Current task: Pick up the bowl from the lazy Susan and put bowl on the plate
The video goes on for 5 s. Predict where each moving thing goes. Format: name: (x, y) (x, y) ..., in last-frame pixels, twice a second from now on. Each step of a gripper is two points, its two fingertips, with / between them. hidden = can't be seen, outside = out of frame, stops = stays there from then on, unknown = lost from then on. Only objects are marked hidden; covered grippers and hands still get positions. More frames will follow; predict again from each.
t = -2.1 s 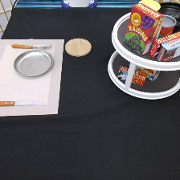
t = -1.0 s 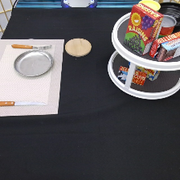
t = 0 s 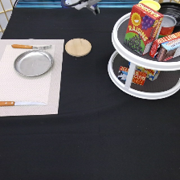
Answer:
black bowl: (172, 15) (172, 15) (172, 15) (169, 15) (167, 14) (164, 14) (160, 14) (156, 14) (154, 14) stops
red raisins box: (143, 30) (143, 30) (143, 30) (146, 31) (148, 32) (152, 33) (158, 35) (165, 36) (167, 37) stops
green grated cheese canister: (146, 19) (146, 19) (146, 19) (146, 20) (146, 21) (146, 22) (147, 24) (149, 26) stops
gripper: (99, 12)/outside (105, 22)/(126, 11) (105, 32)/(125, 22) (104, 36)/(123, 27) (104, 39)/(123, 30) (103, 44)/(123, 35) (104, 50)/(123, 39) (107, 55)/(127, 42) (104, 46)/(125, 32) (101, 35)/(121, 21) (99, 34)/(119, 23)

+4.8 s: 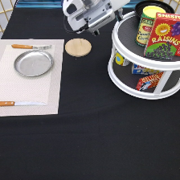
black bowl: (154, 14) (154, 14) (154, 14) (153, 14) (148, 15) (142, 16) (139, 17) stops
red raisins box: (167, 37) (167, 37) (167, 37) (168, 37) (174, 36) (178, 35) (178, 34) stops
green grated cheese canister: (150, 26) (150, 26) (150, 26) (151, 27) (154, 29) (158, 30) (161, 30) stops
gripper: (98, 34)/(118, 22) (101, 34)/(121, 25) (100, 35)/(120, 27) (99, 40)/(119, 32) (103, 46)/(122, 38) (109, 52)/(130, 44) (108, 48)/(130, 36) (103, 27)/(127, 13) (100, 18)/(122, 6) (110, 12)/(132, 2) (114, 12)/(136, 4)

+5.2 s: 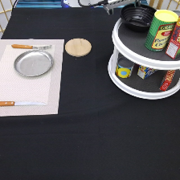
black bowl: (139, 17) (139, 17) (139, 17) (140, 15) (129, 3) (109, 0) (94, 8) (75, 19) (57, 25) (41, 27) (26, 34)
gripper: (113, 13)/(135, 6) (113, 15)/(133, 9) (118, 14)/(128, 10) (120, 14)/(120, 13) (109, 2)/(110, 2) outside outside (62, 11)/(63, 11) (48, 17)/(49, 17) (38, 16)/(38, 16) (31, 22)/(31, 22)

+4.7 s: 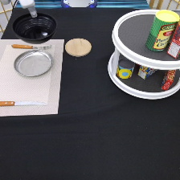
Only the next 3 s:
black bowl: (35, 28) (20, 38) (23, 49) (29, 55) (32, 58) stops
gripper: (35, 17)/(35, 17) (29, 26)/(29, 26) (32, 36)/(32, 36) (39, 44)/(38, 44) (40, 46)/(40, 46) (40, 45)/(39, 47) (36, 28)/(30, 37)

